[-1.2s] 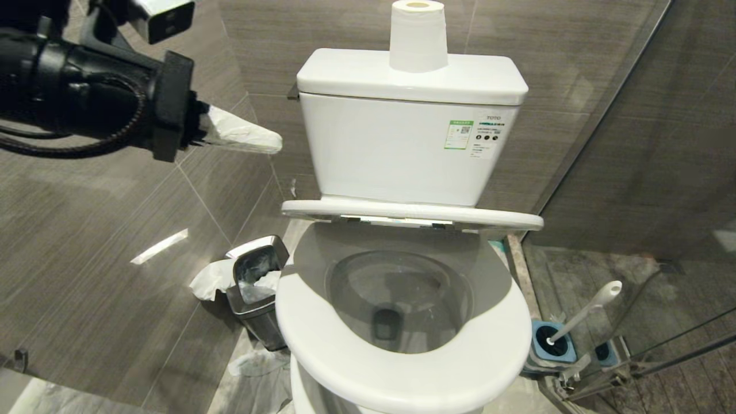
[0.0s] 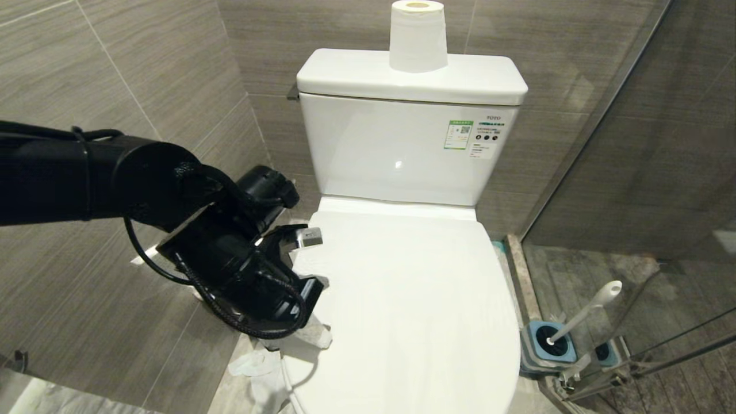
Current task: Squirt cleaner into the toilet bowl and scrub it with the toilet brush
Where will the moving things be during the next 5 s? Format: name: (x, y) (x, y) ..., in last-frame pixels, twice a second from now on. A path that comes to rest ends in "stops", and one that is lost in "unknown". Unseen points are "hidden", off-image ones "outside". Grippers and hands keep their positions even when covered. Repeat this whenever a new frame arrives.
robot's left gripper: (312, 332) (310, 330) (319, 304) (312, 274) (236, 261) (47, 186) outside outside outside outside outside

